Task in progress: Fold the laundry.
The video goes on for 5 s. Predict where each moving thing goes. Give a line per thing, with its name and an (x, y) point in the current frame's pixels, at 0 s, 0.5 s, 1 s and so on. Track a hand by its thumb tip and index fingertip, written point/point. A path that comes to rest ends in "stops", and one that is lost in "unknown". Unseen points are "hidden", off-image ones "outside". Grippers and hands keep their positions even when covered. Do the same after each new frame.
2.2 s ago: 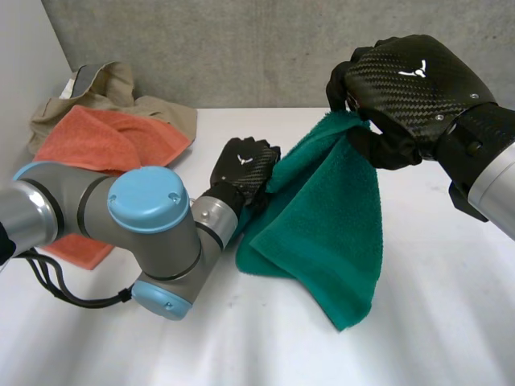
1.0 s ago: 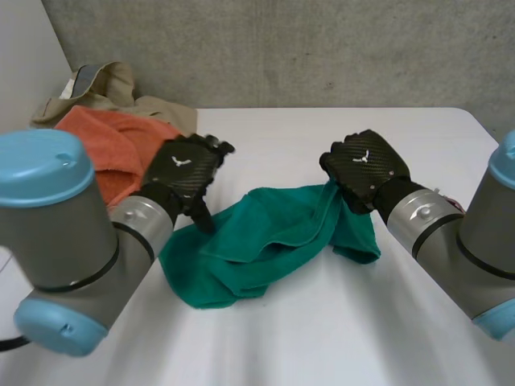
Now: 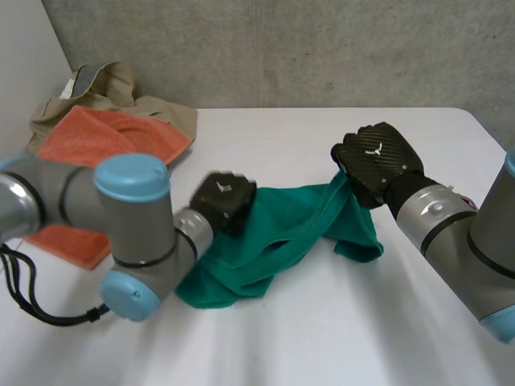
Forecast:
green towel: (271, 240) (271, 240) (271, 241) (281, 245) (286, 248) (282, 239) (272, 218) (262, 197) (271, 196) (294, 207) (317, 219)
left robot hand: (240, 228)/(253, 201) (239, 213)/(250, 188) (238, 198)/(247, 175) (229, 204)/(241, 171) (270, 276)/(294, 226) (266, 255)/(287, 220) (236, 198)/(251, 168) (205, 142)/(214, 116) (188, 139)/(195, 116) (180, 172)/(188, 150) (172, 206)/(180, 184)
right robot hand: (352, 187)/(339, 166) (352, 189)/(338, 166) (351, 191)/(337, 167) (382, 238)/(354, 162) (420, 294)/(390, 221) (405, 289)/(379, 219) (389, 268)/(367, 205) (373, 248)/(354, 191) (393, 224)/(374, 177) (438, 199)/(416, 164) (482, 174)/(458, 151)

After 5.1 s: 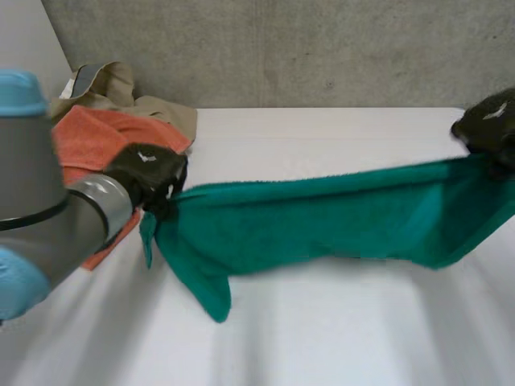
green towel: (322, 221) (322, 44) (294, 201) (306, 176) (315, 185) (329, 141) (331, 75) (302, 185) (305, 199) (322, 259) (329, 252)
left robot hand: (171, 212)/(179, 191) (175, 47)/(185, 20) (193, 227)/(203, 199) (153, 171)/(160, 146) (143, 148)/(150, 126) (157, 113)/(166, 92) (158, 100)/(166, 77) (174, 228)/(184, 201) (161, 236)/(172, 212) (163, 230)/(181, 208) (176, 227)/(197, 189)
right robot hand: (491, 169)/(467, 149) (476, 24)/(470, 4) (422, 217)/(410, 197) (480, 166)/(468, 142) (509, 147)/(493, 124) (499, 166)/(479, 146) outside (459, 225)/(445, 202) (476, 232)/(459, 209) (513, 249)/(494, 228) (513, 254)/(498, 226)

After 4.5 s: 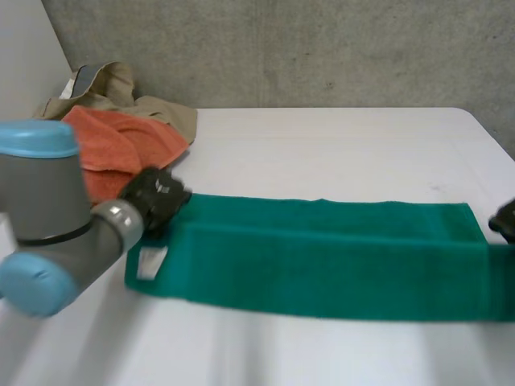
green towel: (322, 259) (329, 252) (335, 244) (340, 241) (343, 241) (345, 241) (328, 243) (306, 245) (282, 245) (283, 257) (282, 258)
left robot hand: (163, 230)/(181, 208) (176, 227)/(197, 189) (189, 225)/(213, 169) (190, 223)/(216, 158) (184, 223)/(210, 154) (178, 223)/(203, 150) (206, 223)/(233, 148) (242, 224)/(271, 148) (203, 225)/(227, 149) (241, 207)/(258, 123) (257, 219)/(289, 138)
right robot hand: (513, 249)/(494, 228) (513, 254)/(498, 226) (513, 259)/(502, 225) (490, 250)/(474, 212) (449, 231)/(425, 193) (408, 211)/(376, 173) (400, 241)/(371, 206) (400, 283)/(378, 253) (278, 261)/(253, 229) (315, 230)/(293, 143) (334, 252)/(316, 173)

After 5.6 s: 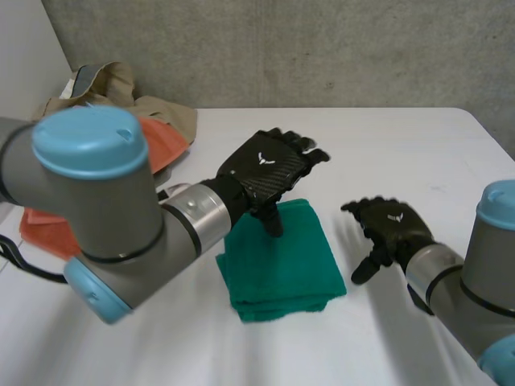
green towel: (280, 260) (280, 260) (291, 232) (463, 153) (477, 166) stops
orange towel: (97, 182) (97, 182) (97, 182) (97, 182) (97, 182) (97, 182) (163, 192) (231, 229) (249, 257) stops
left robot hand: (276, 233)/(326, 157) (291, 242)/(348, 164) (291, 237)/(349, 159) (299, 220)/(360, 132) (305, 230)/(369, 143) (195, 167)/(216, 87) (218, 153)/(234, 99) (276, 194)/(312, 139) (216, 265)/(249, 189) (180, 291)/(199, 226) (215, 283)/(235, 222)
right robot hand: (356, 279)/(344, 208) (314, 307)/(300, 238) (324, 232)/(316, 195) (491, 158)/(492, 133) outside (451, 199)/(427, 133) (449, 216)/(424, 144) (445, 228)/(420, 152) (385, 273)/(351, 193) (329, 290)/(299, 234) (322, 264)/(302, 230)

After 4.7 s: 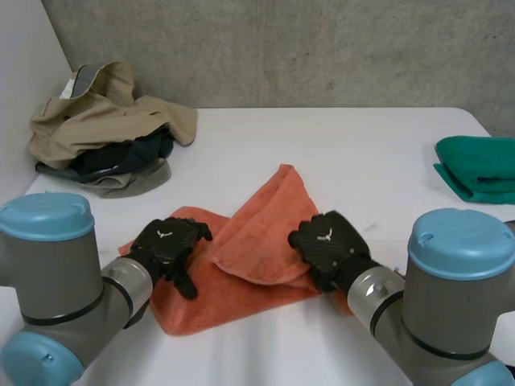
orange towel: (248, 256) (249, 256) (249, 256) (245, 247) (239, 233) (238, 222) (262, 226) (284, 228) (293, 223) (302, 218) (306, 210)
left robot hand: (192, 294)/(210, 237) (230, 276)/(252, 212) (273, 283)/(289, 216) (268, 242)/(278, 187) (228, 158)/(238, 122) (191, 99)/(202, 79) (170, 140)/(182, 119) (151, 170)/(164, 149) (141, 161)/(153, 140) (131, 152)/(143, 131) (136, 156)/(148, 133)
right robot hand: (318, 281)/(294, 243) (325, 252)/(308, 222) (325, 240)/(314, 214) (323, 241)/(317, 214) (323, 244)/(322, 215) (331, 246)/(331, 213) (370, 244)/(355, 200) (407, 237)/(382, 187) (439, 218)/(414, 179) (470, 199)/(447, 171) (463, 202)/(443, 177)

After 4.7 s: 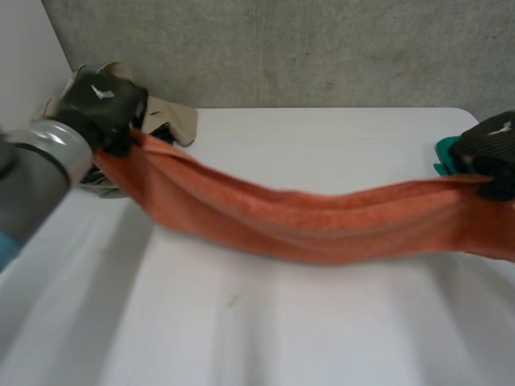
orange towel: (306, 216) (306, 206) (306, 197) (284, 184) (272, 206) (301, 83) (294, 154) (300, 229) (305, 228) (309, 211) (337, 219)
left robot hand: (127, 149)/(138, 127) (143, 162)/(154, 138) (158, 174)/(169, 148) (113, 125)/(126, 99) (93, 117)/(107, 94) outside (159, 214)/(171, 191) (138, 254)/(159, 228) (149, 239)/(170, 196) (168, 209)/(187, 145) (168, 200)/(183, 128)
right robot hand: (483, 191)/(460, 167) (449, 209)/(431, 183) (415, 226)/(402, 199) outside outside outside (439, 211)/(424, 187) (493, 254)/(470, 232) (485, 258)/(460, 224) (458, 249)/(434, 200) (488, 218)/(477, 177)

